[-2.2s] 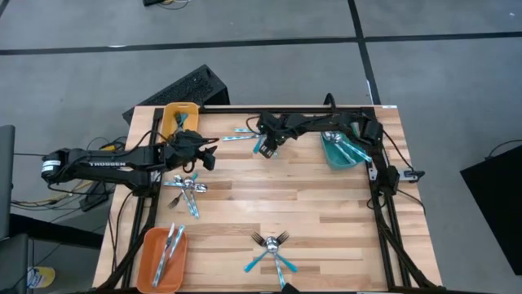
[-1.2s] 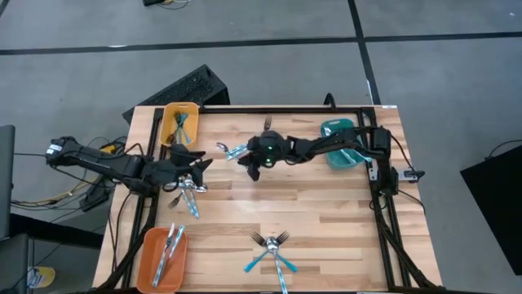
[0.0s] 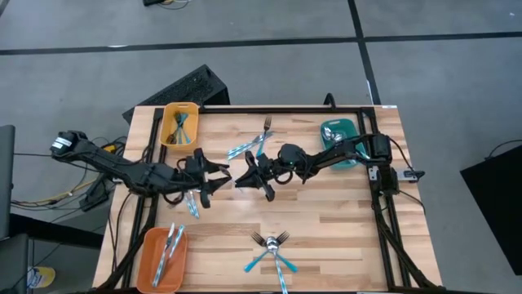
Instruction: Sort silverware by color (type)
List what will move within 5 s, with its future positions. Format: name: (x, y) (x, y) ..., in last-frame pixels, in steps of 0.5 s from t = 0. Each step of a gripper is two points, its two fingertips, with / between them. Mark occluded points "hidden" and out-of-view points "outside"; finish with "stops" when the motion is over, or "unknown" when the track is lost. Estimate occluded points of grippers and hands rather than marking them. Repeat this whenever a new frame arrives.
spoon with patterned blue handle: (236, 185) (231, 185) (210, 180) (219, 164) (228, 162) (231, 160) (256, 146) hidden (341, 149) stops
robot's left gripper: (230, 166)/(232, 176) (231, 180)/(231, 181) (209, 176)/(209, 176) (222, 161)/(222, 161) (228, 156)/(228, 156) (231, 155)/(231, 155) (223, 160)/(224, 161) (214, 172)/(216, 175) (210, 177)/(212, 180) (210, 179)/(212, 181) (211, 172)/(214, 174)
robot's right gripper: (235, 186)/(235, 185) (232, 190)/(231, 188) (230, 173)/(229, 169) (241, 168)/(241, 163) (228, 174)/(228, 164) (230, 166)/(230, 165) (251, 155)/(251, 154) (321, 141)/(322, 140) (350, 144)/(351, 143) (341, 146)/(349, 138) (281, 123)/(287, 118)

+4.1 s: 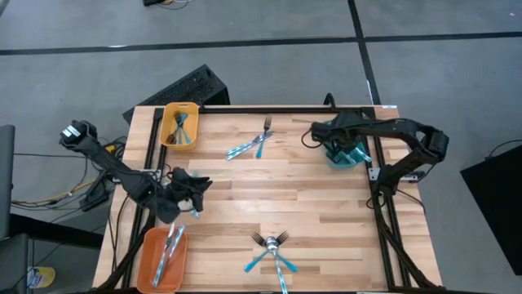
fork with teal handle: (263, 137) (263, 137) (263, 137) (263, 137) (267, 140) (271, 142) (284, 141) (294, 143) (297, 148) stops
robot's right gripper: (352, 146)/(354, 144) (331, 141)/(339, 134) (274, 121)/(280, 117) (266, 124)/(273, 118) (267, 124)/(273, 119) (267, 124)/(268, 122) (271, 126)/(271, 126) (282, 138)/(284, 136) (292, 143)/(295, 138) (292, 146)/(295, 142) (290, 151)/(292, 147)

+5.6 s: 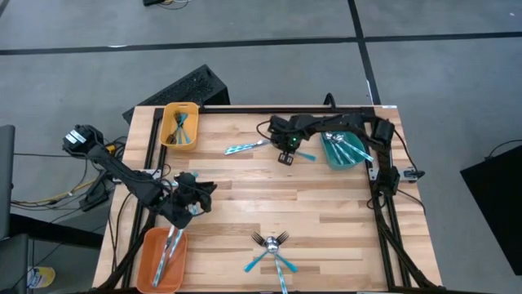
fork with teal handle: (294, 152) (248, 149) (237, 160) (228, 169) (232, 171) (226, 176) (220, 182) (217, 185) (218, 181) (217, 153) (203, 127)
robot's left gripper: (214, 182)/(216, 184) (219, 185)/(221, 188) (217, 181)/(220, 184) (219, 192)/(220, 196) (204, 178)/(207, 185) (213, 184)/(212, 196) (211, 180)/(209, 193) (226, 180)/(224, 194) (224, 185)/(224, 186) (226, 153)/(226, 153) (205, 130)/(205, 130)
robot's right gripper: (287, 152)/(287, 152) (245, 147)/(245, 146) (232, 156)/(232, 156) (226, 168)/(226, 167) (230, 166)/(230, 166) (223, 173)/(223, 172) (218, 182)/(218, 181) (215, 185)/(215, 184) (216, 183)/(216, 182) (216, 156)/(218, 150) (225, 170)/(227, 164)

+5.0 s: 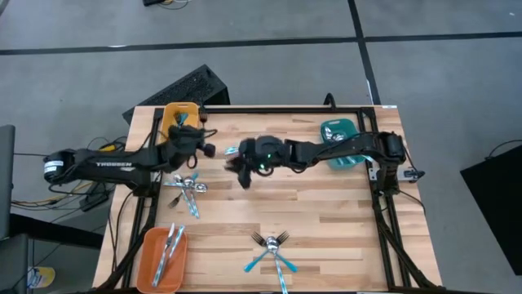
fork with teal handle: (203, 127) (186, 125) stops
fork with teal handle: (267, 252) (267, 252) (267, 252) (267, 252) (267, 252) (267, 251) (267, 251) (267, 251) (265, 253) (260, 258) (259, 261)
robot's left gripper: (205, 130)/(205, 130) (187, 114)/(187, 114) (175, 116)/(176, 116) (184, 127)/(191, 128) (219, 156)/(222, 161) (223, 150)/(226, 155) (232, 161)/(235, 167) (251, 174)/(252, 180) (255, 178)/(256, 185) (256, 180)/(256, 187) (256, 198)/(255, 205)
robot's right gripper: (225, 170)/(227, 164) (240, 200)/(240, 194) (242, 214)/(242, 209) (266, 204)/(268, 198) (268, 237)/(270, 231) (278, 233)/(281, 228) (292, 223)/(296, 218) (302, 216)/(310, 208) (289, 230)/(297, 222) (287, 250)/(291, 239) (282, 252)/(287, 243)

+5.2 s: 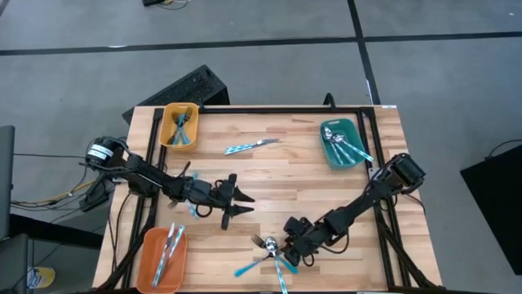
fork with teal handle: (259, 261) (259, 261) (263, 218) (263, 204) (261, 196) (231, 154) (192, 127) (181, 126) stops
fork with teal handle: (274, 254) (275, 252) (266, 226) (257, 222) stops
spoon with patterned blue handle: (277, 263) (277, 262) (268, 236) (249, 228) (241, 226) stops
robot's left gripper: (255, 202)/(254, 209) (254, 201)/(254, 208) (248, 188)/(248, 195) (253, 187)/(254, 194) (262, 194)/(262, 200) (234, 153)/(234, 153) (185, 116)/(185, 116) (177, 118)/(181, 118) (198, 123)/(205, 125) (229, 148)/(233, 154) (231, 179)/(234, 187)
robot's right gripper: (282, 251)/(286, 242) (280, 242)/(281, 240) (287, 208)/(287, 208) (289, 199)/(289, 199) (281, 192)/(281, 192) (279, 170)/(283, 165) (280, 163)/(286, 155) (280, 153)/(286, 144) (268, 165)/(272, 157) (262, 202)/(264, 193) (256, 226)/(258, 217)

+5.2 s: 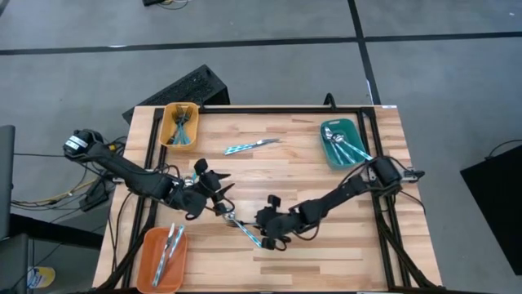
fork with teal handle: (254, 223) (260, 215) (270, 203) (267, 174) (260, 176) (262, 165) (247, 149) (206, 129) (183, 123) (179, 127) (179, 127)
spoon with patterned blue handle: (241, 226) (250, 205) (267, 169) stops
robot's left gripper: (231, 176)/(234, 183) (222, 175)/(226, 183) (224, 176)/(228, 184) (228, 172)/(232, 179) (257, 163)/(261, 174) (259, 160)/(260, 162) (249, 150)/(249, 150) (201, 119)/(201, 119) (177, 107)/(177, 107) (174, 110)/(181, 112) (193, 114)/(200, 118)
robot's right gripper: (254, 225)/(255, 216) (259, 219)/(260, 214) (273, 203)/(273, 203) (271, 178)/(271, 177) (264, 178)/(264, 178) (261, 163)/(261, 163) (258, 154)/(258, 154) (265, 150)/(268, 146) (267, 156)/(270, 152) (270, 160)/(273, 156) (269, 165)/(272, 161)

